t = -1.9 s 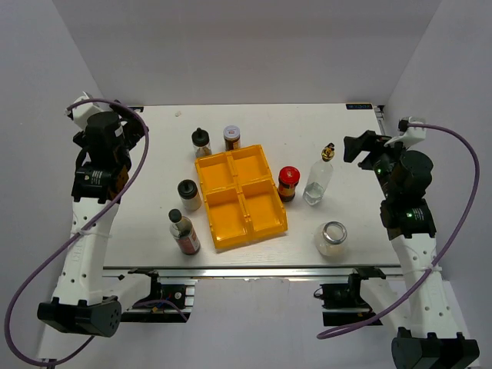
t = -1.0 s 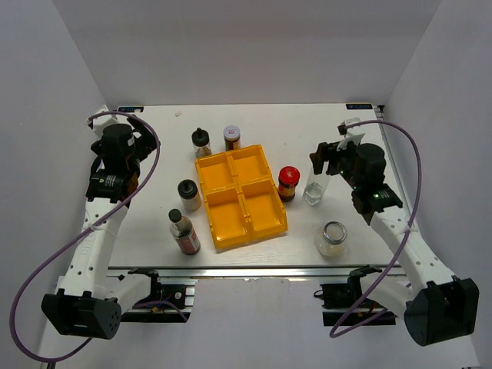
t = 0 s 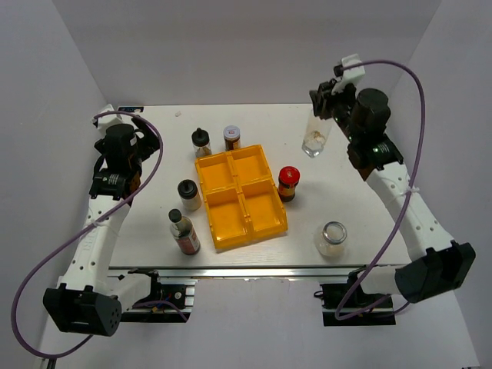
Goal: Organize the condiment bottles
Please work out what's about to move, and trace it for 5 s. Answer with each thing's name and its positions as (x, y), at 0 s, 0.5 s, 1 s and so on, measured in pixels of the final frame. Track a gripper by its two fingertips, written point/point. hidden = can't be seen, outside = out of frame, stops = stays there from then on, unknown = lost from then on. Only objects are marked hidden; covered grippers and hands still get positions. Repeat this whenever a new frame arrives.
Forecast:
clear bottle with gold spout: (318, 127) (258, 137) (249, 148) (248, 157) stops
black-capped brown spice shaker: (201, 144) (201, 144) (201, 144) (201, 144) (201, 144) (201, 144) (201, 144) (201, 144) (200, 141) (207, 150) (213, 172)
robot's left gripper: (127, 150)/(152, 134) (135, 151)/(160, 137) (145, 148)/(170, 137) (170, 131)/(194, 128) (187, 134)/(210, 135) (185, 136)/(208, 138) (186, 137)/(209, 139) (193, 137)/(210, 138) (189, 132)/(207, 133) (195, 138)/(214, 141) (202, 164)/(220, 167)
robot's right gripper: (309, 91)/(321, 87) (244, 107)/(252, 101) (234, 122)/(241, 116) (237, 141)/(244, 135) (232, 143)/(247, 127) (234, 143)/(250, 126) (251, 140)/(270, 122) (258, 145)/(279, 130) (266, 151)/(288, 136) (269, 156)/(290, 141) (271, 160)/(293, 145)

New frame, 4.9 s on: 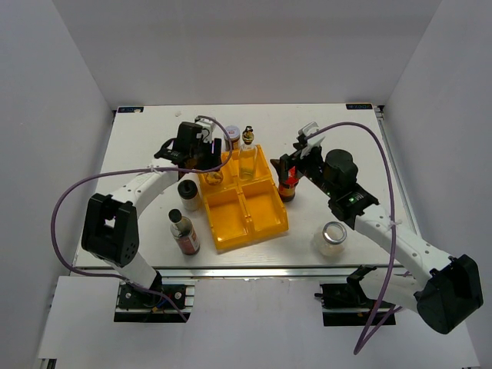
black-capped white powder shaker: (189, 194) (189, 194) (189, 194) (189, 194) (189, 194) (188, 193) (190, 169) (199, 149) (206, 153) (209, 159) (207, 165)
robot's left gripper: (202, 161)/(220, 163) (203, 167)/(225, 171) (190, 157)/(216, 159) (171, 179)/(197, 174) (171, 189)/(197, 184) (177, 193)/(196, 189) (175, 152)/(195, 148) (190, 144)/(209, 143) (199, 145)/(218, 145) (198, 161)/(216, 162) (195, 162)/(219, 163)
robot's right gripper: (271, 159)/(293, 145) (272, 162)/(293, 148) (274, 161)/(296, 147) (275, 161)/(297, 147) (275, 161)/(297, 148) (278, 160)/(301, 147) (283, 159)/(306, 147) (287, 157)/(311, 146) (288, 156)/(312, 145) (291, 148)/(315, 138) (289, 120)/(311, 112)

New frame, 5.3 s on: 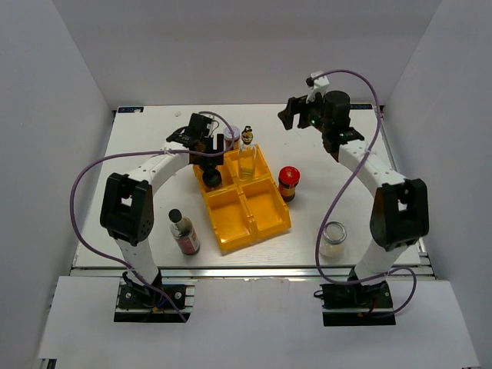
white-lidded small jar: (232, 139) (232, 139) (232, 139) (232, 139) (232, 139) (233, 139) (238, 135) (262, 122) (278, 133) (250, 195) (229, 206)
robot's left gripper: (194, 161)/(219, 162) (165, 150)/(190, 143) (160, 160)/(185, 152) (160, 163)/(184, 154) (158, 164)/(182, 155) (156, 164)/(180, 155) (154, 164)/(178, 155) (148, 158)/(172, 146) (147, 159)/(171, 146) (147, 170)/(169, 155) (142, 174)/(164, 157)
robot's right gripper: (279, 113)/(299, 107) (254, 113)/(270, 107) (235, 125)/(249, 117) (230, 131)/(242, 122) (226, 134)/(237, 123) (224, 142)/(234, 131) (228, 138)/(237, 129) (254, 118)/(266, 112) (276, 130)/(291, 118) (236, 204)/(244, 186) (222, 214)/(230, 198)

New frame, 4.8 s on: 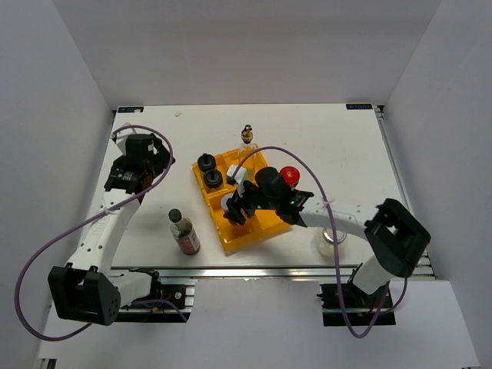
red-labelled sauce bottle: (184, 234) (184, 234) (184, 234) (184, 234) (184, 234) (184, 233) (188, 229) (207, 167) (229, 98) (237, 111) (241, 133)
robot's left gripper: (144, 173)/(166, 156) (142, 175)/(164, 159) (142, 178)/(164, 162) (141, 178)/(162, 160) (140, 177)/(162, 159) (140, 179)/(161, 162) (138, 178)/(159, 160) (130, 167)/(151, 146) (130, 156)/(151, 137) (133, 155)/(155, 136) (139, 160)/(160, 142)
robot's right gripper: (224, 214)/(232, 198) (217, 208)/(226, 193) (217, 209)/(227, 193) (213, 207)/(223, 184) (195, 243)/(197, 215) (170, 231)/(177, 206) (172, 226)/(175, 216) (187, 143)/(192, 132) (214, 69)/(221, 61) (227, 88)/(233, 81) (232, 120)/(237, 114)

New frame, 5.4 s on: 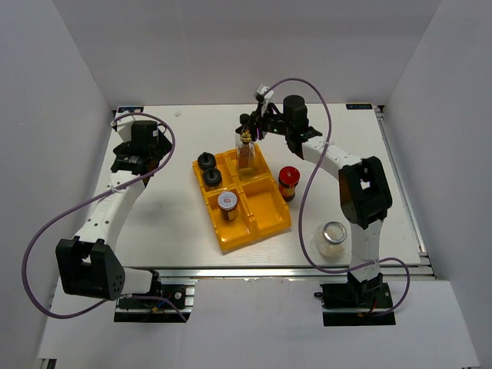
red-lidded sauce jar: (288, 184) (288, 184) (288, 184) (288, 184) (288, 184) (289, 184) (292, 179) (283, 185) (242, 218) (234, 218) (235, 218)
robot's left gripper: (140, 161)/(161, 144) (139, 164)/(161, 147) (136, 164)/(158, 147) (138, 170)/(160, 153) (137, 178)/(159, 161) (138, 179)/(159, 162) stops
robot's right gripper: (235, 130)/(239, 123) (235, 128)/(243, 114) (252, 104)/(270, 89) (285, 132)/(308, 128) (278, 168)/(300, 164) (279, 179)/(299, 175) (285, 186)/(304, 182) (277, 183)/(295, 173) (237, 227)/(246, 209) (228, 227)/(237, 209) (226, 225)/(239, 204)

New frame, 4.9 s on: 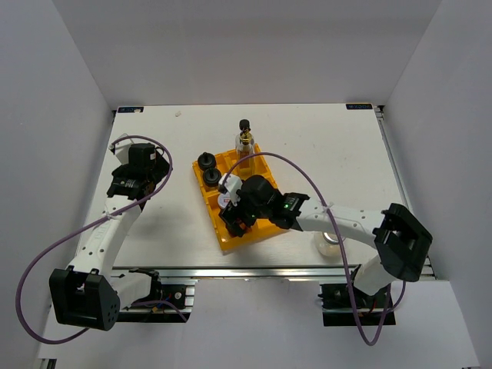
glass jar with silver rim: (331, 239) (331, 239) (331, 239) (329, 239) (328, 238) (303, 201) (275, 196) (266, 193) (267, 201) (265, 207) (265, 207)
robot's right gripper: (226, 227)/(239, 207) (250, 204)/(271, 189) (319, 217)/(346, 221) (320, 228)/(346, 234) (322, 226)/(344, 231) (297, 193)/(319, 191) (261, 191)/(281, 184) (259, 185)/(281, 183) (258, 192)/(280, 192) (256, 198)/(277, 198) (252, 191)/(277, 190)

